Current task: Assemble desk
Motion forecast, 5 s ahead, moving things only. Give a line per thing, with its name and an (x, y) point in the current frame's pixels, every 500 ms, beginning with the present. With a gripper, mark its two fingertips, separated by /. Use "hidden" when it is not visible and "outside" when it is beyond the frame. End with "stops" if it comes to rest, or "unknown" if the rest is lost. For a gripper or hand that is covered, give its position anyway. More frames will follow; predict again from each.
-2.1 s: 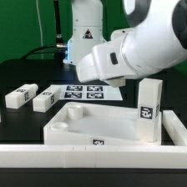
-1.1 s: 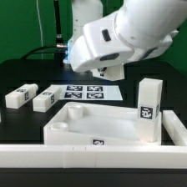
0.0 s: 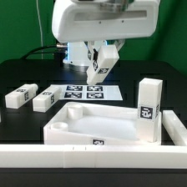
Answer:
white tagged desk leg: (102, 64) (99, 60) (91, 63) (73, 63) (69, 72) (63, 80) (62, 85) (61, 92) (60, 94) (57, 96) (56, 97)
white square desk top: (104, 126) (104, 126) (104, 126) (104, 126) (104, 126) (104, 126) (104, 126) (104, 126) (103, 126) (100, 126) (98, 126)
gripper: (95, 59)/(108, 57) (90, 52)/(104, 50) (81, 53)/(96, 52) (66, 51)/(82, 51) (59, 63)/(75, 63) (55, 68)/(72, 69) (51, 73)/(67, 74) (51, 80)/(68, 81) (53, 85)/(69, 85) (50, 85)/(66, 87) (43, 85)/(71, 87)

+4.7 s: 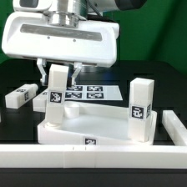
white square desk top: (98, 126) (98, 126) (98, 126) (98, 126) (98, 126) (98, 126) (98, 126) (99, 126) (100, 126) (101, 126) (104, 126)
gripper: (49, 85)/(65, 87) (41, 83)/(75, 87) (42, 68)/(80, 69) (43, 68)/(81, 68) (45, 75)/(81, 71) (39, 78)/(76, 75) (37, 77)/(75, 76) (37, 77)/(74, 76) (47, 77)/(64, 76) (47, 77)/(64, 76) (49, 76)/(64, 77)

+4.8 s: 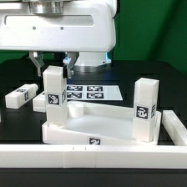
white tagged desk leg: (56, 98) (57, 98) (59, 99) (61, 100) (62, 100) (62, 100) (62, 100) (62, 100) (63, 100) (66, 100) (68, 100)
white square desk top: (103, 126) (107, 126) (110, 127) (112, 127) (113, 128) (113, 128) (113, 128) (113, 128) (113, 128) (114, 128) (117, 127)
gripper: (47, 76)/(63, 77) (51, 76)/(63, 78) (53, 76)/(61, 78) (60, 77)/(61, 80) (61, 77)/(63, 81) (54, 78)/(73, 80) (49, 79)/(80, 79) (46, 82)/(83, 79) (51, 82)/(76, 80) (55, 82)/(72, 80) (59, 82)/(73, 82)

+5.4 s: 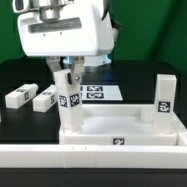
white tagged desk leg: (70, 101) (71, 101) (72, 101) (73, 101) (73, 101) (73, 101) (73, 101) (73, 101) (73, 101) (73, 101) (75, 102)
gripper: (61, 82)/(72, 83) (65, 81)/(71, 84) (66, 81)/(70, 84) (56, 83)/(78, 85) (56, 85)/(90, 84) (54, 86)/(92, 84) (60, 87)/(82, 85) (63, 87)/(80, 85) (63, 86)/(77, 87) (67, 86)/(75, 87) (66, 85)/(77, 88)

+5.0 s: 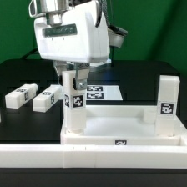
gripper: (66, 85)/(77, 88) (58, 86)/(88, 88) (58, 87)/(95, 87) (57, 88)/(93, 86) (67, 88)/(83, 87) (66, 87)/(82, 87) (68, 87)/(80, 88) (67, 86)/(80, 89) (58, 87)/(90, 89) (55, 88)/(92, 87) (54, 90)/(90, 87)

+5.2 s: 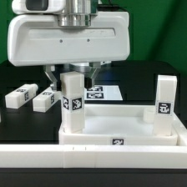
gripper: (58, 90)/(86, 88) (64, 90)/(80, 88) (62, 89)/(78, 89) (69, 89)/(81, 91) (65, 88)/(85, 92) (58, 90)/(92, 92) (54, 91)/(92, 89) (56, 90)/(89, 87) (65, 89)/(81, 88) (62, 89)/(79, 89) (63, 89)/(79, 90)

